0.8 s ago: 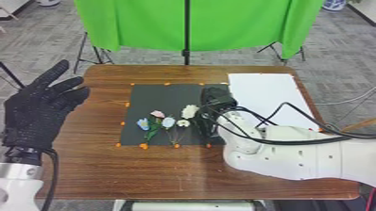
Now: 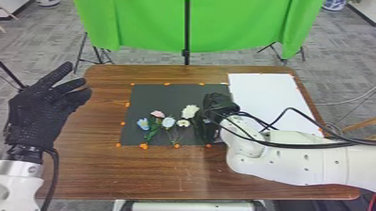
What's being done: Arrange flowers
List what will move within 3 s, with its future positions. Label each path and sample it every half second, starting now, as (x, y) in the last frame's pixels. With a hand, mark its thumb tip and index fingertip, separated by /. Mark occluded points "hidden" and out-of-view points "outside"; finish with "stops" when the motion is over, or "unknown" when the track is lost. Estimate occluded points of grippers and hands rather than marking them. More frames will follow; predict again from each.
left black-gloved robot hand: (69, 65)/(83, 81) (69, 67)/(83, 82) (67, 70)/(82, 85) (62, 75)/(77, 90) (56, 81)/(72, 95) (47, 86)/(65, 100) (48, 87)/(66, 101)
right black-gloved robot hand: (201, 119)/(203, 132) (199, 115)/(201, 130) (198, 107)/(197, 121) (216, 94)/(215, 106) (237, 80)/(235, 90) (261, 66)/(256, 76) (261, 70)/(255, 80)

